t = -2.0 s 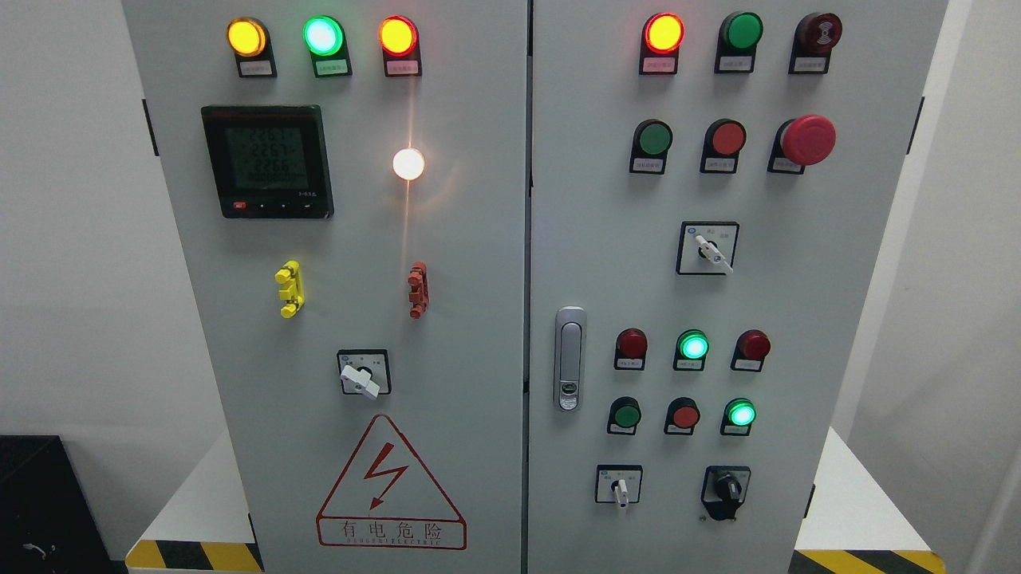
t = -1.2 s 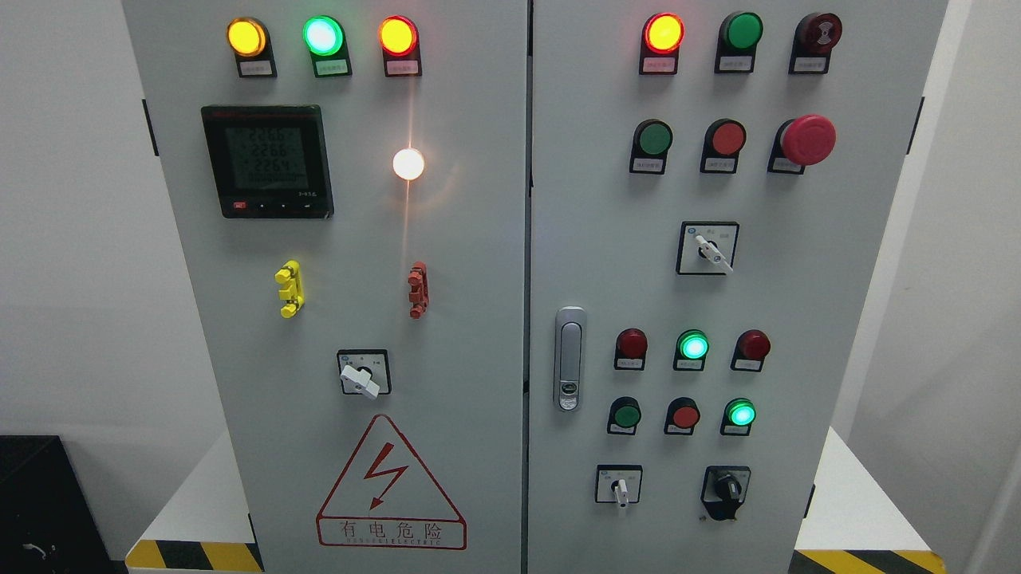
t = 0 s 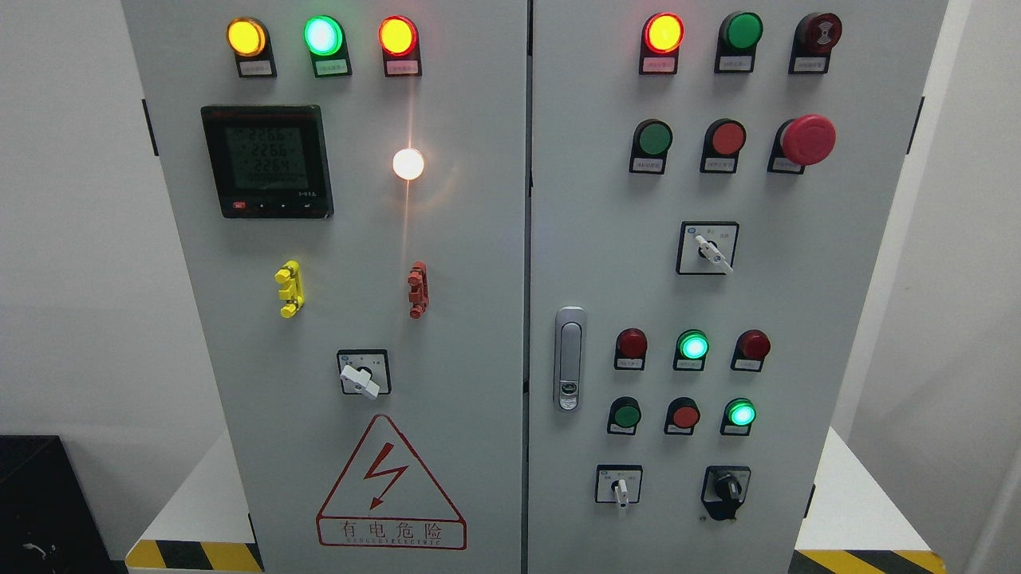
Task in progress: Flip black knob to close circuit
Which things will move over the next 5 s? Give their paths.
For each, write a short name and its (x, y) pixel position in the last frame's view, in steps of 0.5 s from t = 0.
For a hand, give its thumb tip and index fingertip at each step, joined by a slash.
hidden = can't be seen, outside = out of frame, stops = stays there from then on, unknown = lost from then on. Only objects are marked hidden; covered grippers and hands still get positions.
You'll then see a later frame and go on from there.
grey robot hand: outside outside outside outside outside outside outside outside (697, 539)/(756, 536) (700, 526)/(759, 524) (705, 517)/(763, 515)

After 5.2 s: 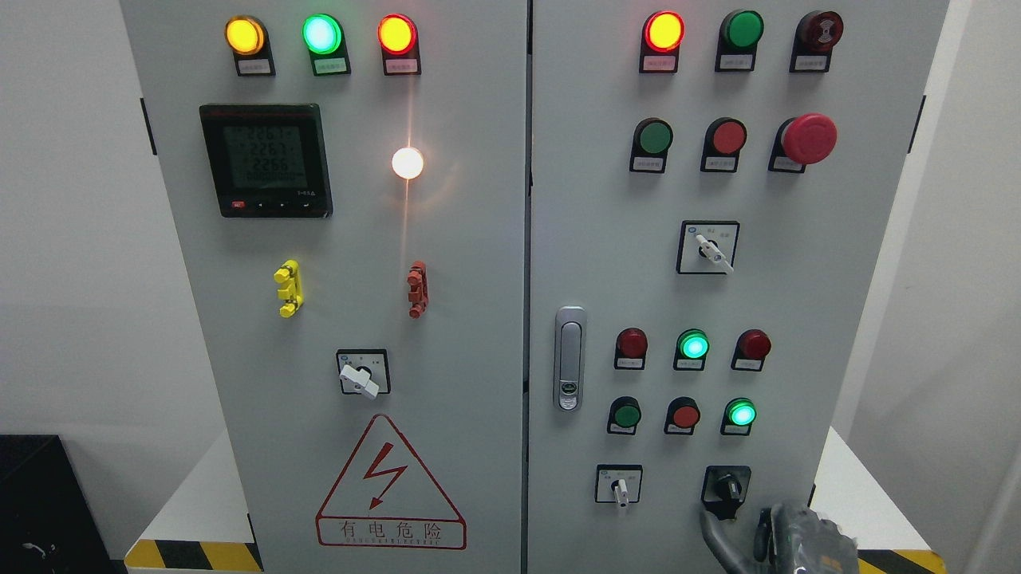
grey robot hand: (707, 513)/(764, 512) (712, 511)/(772, 508) (719, 511)/(780, 507) (726, 512)/(788, 507) (732, 513)/(796, 507) (735, 512)/(799, 507) (735, 512)/(799, 507) (733, 511)/(796, 505) (726, 510)/(789, 504) (714, 512)/(777, 508) (706, 529)/(767, 525)

